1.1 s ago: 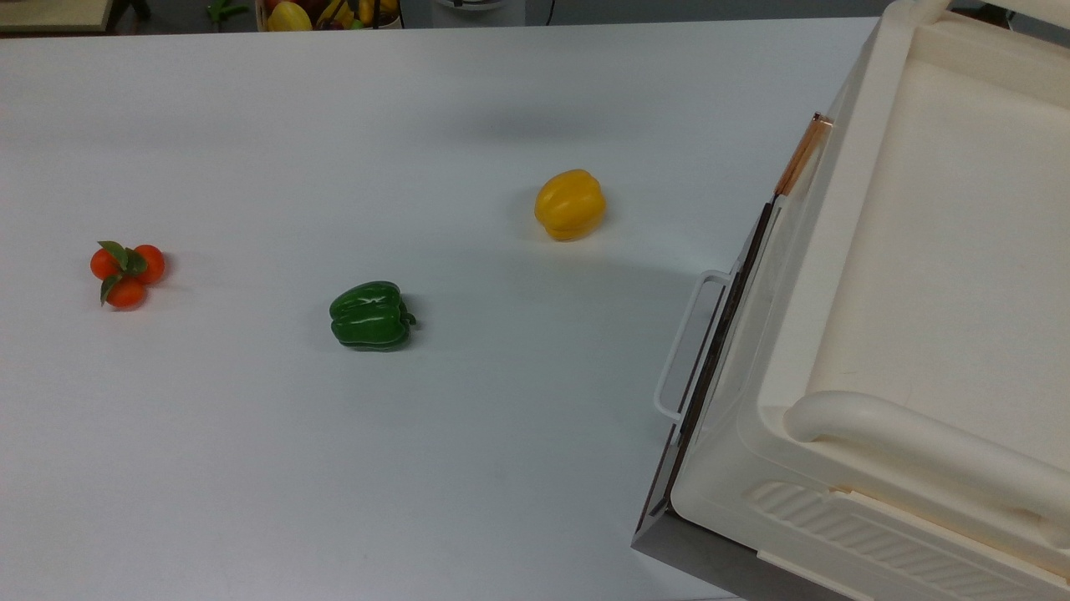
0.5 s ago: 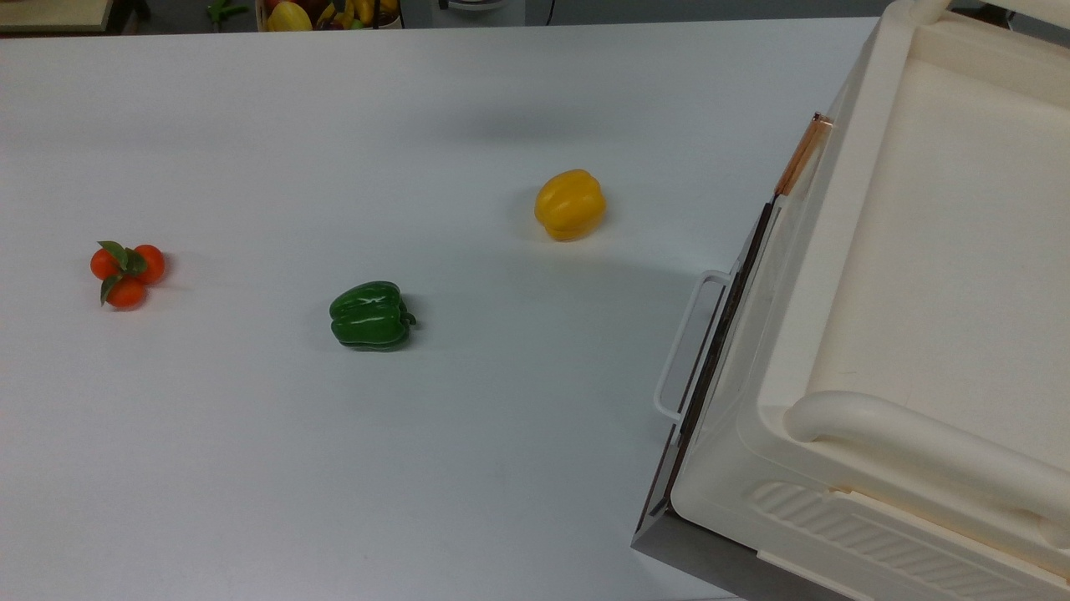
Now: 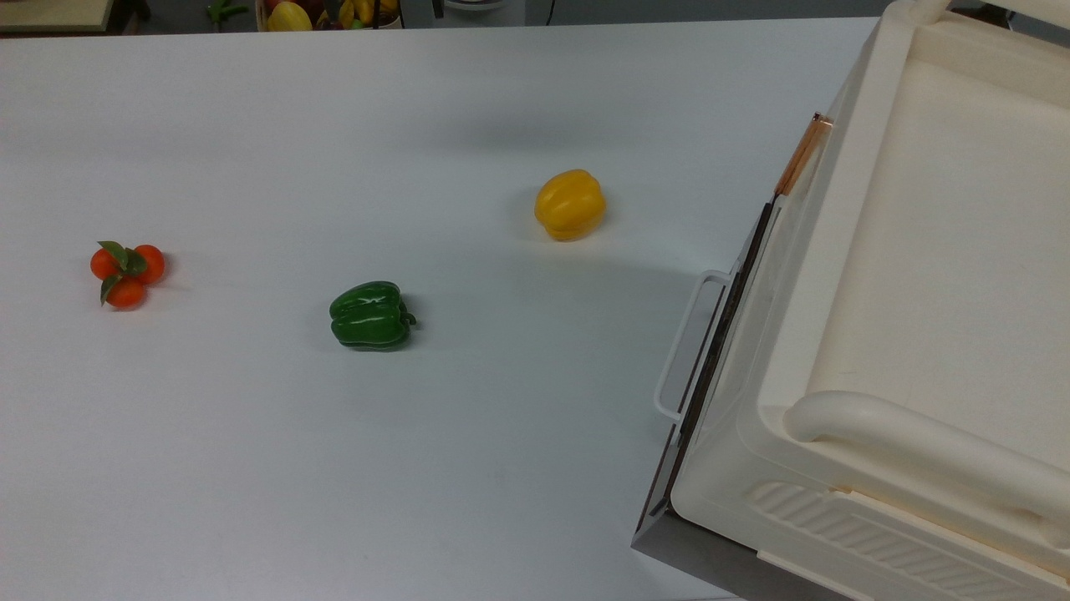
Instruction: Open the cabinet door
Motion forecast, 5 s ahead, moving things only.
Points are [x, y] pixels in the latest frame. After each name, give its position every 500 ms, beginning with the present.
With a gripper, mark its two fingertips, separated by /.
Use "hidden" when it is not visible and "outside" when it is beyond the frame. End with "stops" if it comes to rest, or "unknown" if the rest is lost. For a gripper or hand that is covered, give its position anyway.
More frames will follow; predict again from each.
cream cabinet door with copper handle: [767, 280] [767, 280] [767, 280] [767, 280] [767, 280] [771, 281] [768, 279] [737, 271] [677, 280] [605, 303] [577, 329]
gripper: [347, 24]/[442, 19] [471, 46]/[562, 9] [597, 73]/[660, 31] [704, 131]/[742, 89] [776, 148]/[797, 120] [803, 158]/[813, 142] [804, 153]/[811, 143] [723, 137]/[732, 127] [597, 146]/[603, 142] [449, 206]/[457, 203] [291, 99]/[369, 77]

